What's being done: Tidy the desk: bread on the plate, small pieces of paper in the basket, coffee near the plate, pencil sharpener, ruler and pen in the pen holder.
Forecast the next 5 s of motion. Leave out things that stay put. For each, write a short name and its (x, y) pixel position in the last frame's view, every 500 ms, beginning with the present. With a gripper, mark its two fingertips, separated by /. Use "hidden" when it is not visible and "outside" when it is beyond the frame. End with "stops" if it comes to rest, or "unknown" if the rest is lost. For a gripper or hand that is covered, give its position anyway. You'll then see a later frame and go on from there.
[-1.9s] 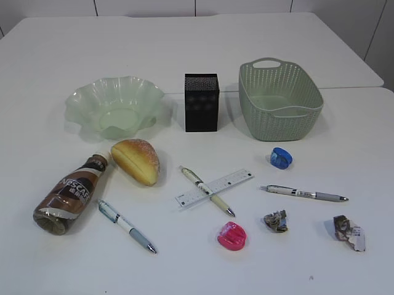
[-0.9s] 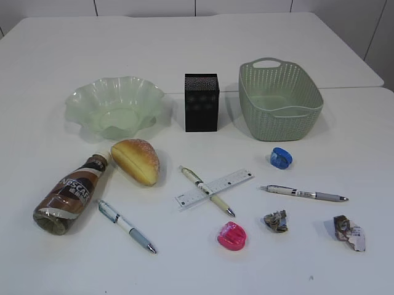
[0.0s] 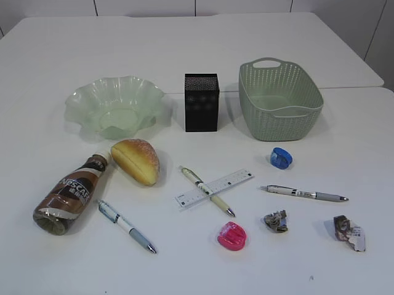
robot's left gripper: outside outside outside outside outside outside outside outside outside/(1, 51) (27, 84)/(41, 71) (73, 92)/(87, 80)

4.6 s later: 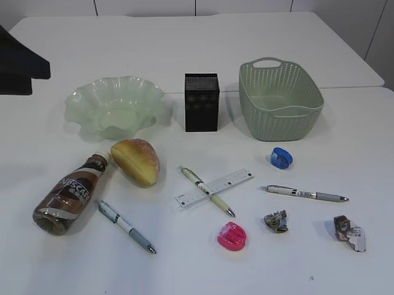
robot's left gripper: (32, 86)/(47, 72) (87, 93)/(101, 81) (113, 110)/(126, 100) (110, 99)/(123, 88) (47, 167)/(65, 166) outside/(9, 193) outside/(16, 187) (21, 184)/(42, 170) (64, 184)/(85, 167) (110, 152)/(131, 140) (126, 164)/(150, 147)

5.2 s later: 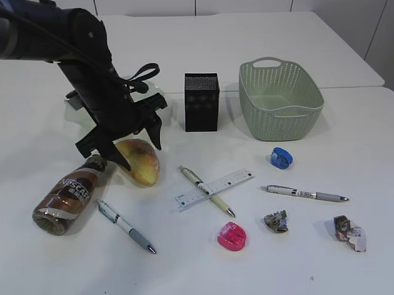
bread roll: (135, 162) (135, 162) (135, 162) (137, 162) (139, 162) (140, 163) (138, 151) (137, 137) (132, 112) (112, 96) (97, 84)
robot's left gripper: (135, 165)/(159, 148) (137, 171)/(167, 152) (133, 174)/(162, 156) (137, 178)/(165, 160) (141, 175)/(165, 159) (144, 175)/(159, 165) (142, 175)/(157, 166) (138, 149)/(154, 139) (125, 119)/(143, 117) (101, 107)/(119, 110) (87, 88)/(104, 87)

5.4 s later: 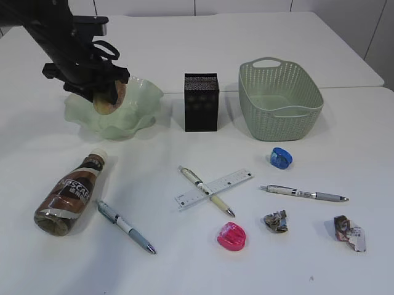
bread roll: (109, 95) (104, 102) (106, 105) (106, 108) stops
robot's left gripper: (101, 98)/(116, 99) (97, 103)/(111, 104) (99, 107)/(116, 108) (94, 109)/(121, 110) (82, 82)/(111, 83) (46, 65)/(81, 68) (46, 23)/(84, 25) (28, 57)/(69, 62) outside/(7, 111) outside outside

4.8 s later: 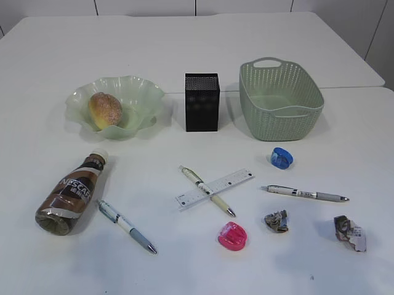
crumpled white and brown paper: (350, 233) (350, 233) (350, 233) (350, 233) (350, 233) (350, 233) (350, 233) (350, 233) (351, 234) (354, 236) (357, 237)
robot's right gripper: outside (393, 204)/outside (371, 220)/(393, 212) (346, 233)/(374, 223) (331, 225)/(358, 215) (333, 226)/(361, 216) (334, 235)/(360, 225) (331, 232)/(357, 223) (333, 234)/(356, 226) (342, 231)/(349, 228) (349, 232)/(350, 231)

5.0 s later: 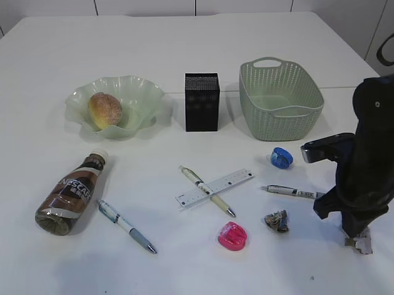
crumpled white and brown paper: (358, 237) (349, 179) (338, 125) (311, 89) (286, 88) (283, 114) hidden hidden hidden hidden hidden
robot's right gripper: (352, 233)/(352, 233) (356, 200)/(356, 200) (333, 111)/(334, 111) (305, 80)/(306, 80) (281, 80)/(282, 80) (268, 85)/(286, 80) (279, 83)/(300, 78) (286, 99)/(307, 95) (249, 104)/(270, 102) (226, 117)/(247, 111) (259, 131)/(281, 123)

